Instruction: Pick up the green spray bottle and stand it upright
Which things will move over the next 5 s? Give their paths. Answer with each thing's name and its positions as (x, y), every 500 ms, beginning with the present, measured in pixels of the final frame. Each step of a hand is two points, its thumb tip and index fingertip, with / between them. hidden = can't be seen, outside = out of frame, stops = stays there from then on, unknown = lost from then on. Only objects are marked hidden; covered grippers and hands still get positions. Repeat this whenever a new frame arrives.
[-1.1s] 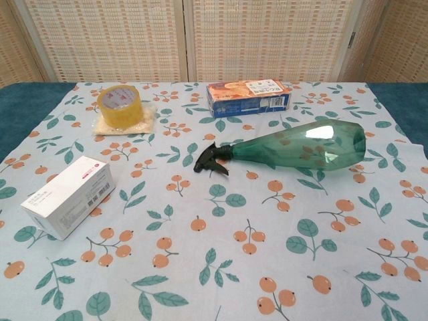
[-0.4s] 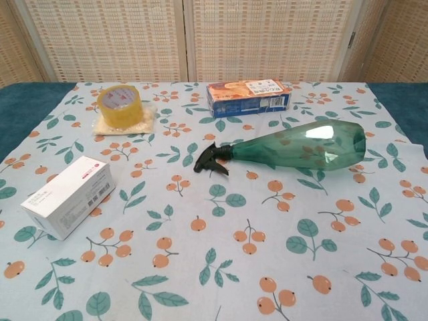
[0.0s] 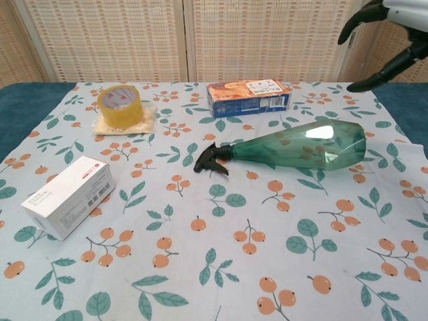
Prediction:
green spray bottle: (293, 148) (293, 148) (293, 148) (293, 148) (294, 147) (299, 146) (298, 143) (269, 116) (256, 83) (268, 86) (284, 94)
five-fingered robot hand: (349, 88)/(340, 42) (278, 123)/(280, 88) (281, 145)/(280, 110) (263, 159)/(262, 127) (257, 169)/(257, 136) (262, 165)/(261, 135) (263, 159)/(261, 129) (245, 131)/(247, 96) (239, 83)/(250, 51) (252, 74)/(269, 45) (270, 78)/(288, 51)

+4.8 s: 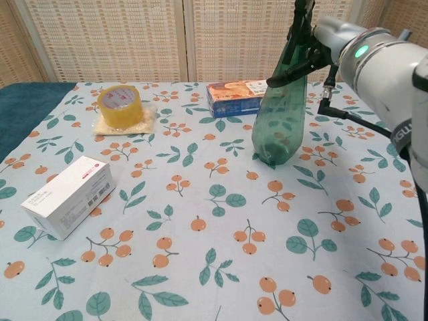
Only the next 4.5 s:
green spray bottle: (284, 96) (284, 92) (281, 90) (279, 90) (279, 90) (278, 91) (273, 90) (266, 89) stops
five-fingered robot hand: (269, 83)/(285, 54) (272, 71)/(292, 48) (272, 74)/(296, 48) (270, 73)/(293, 48) (269, 77)/(292, 48) (267, 86)/(289, 53) (261, 89)/(282, 54) (257, 93)/(279, 55) (275, 104)/(293, 60) (366, 87)/(377, 44)

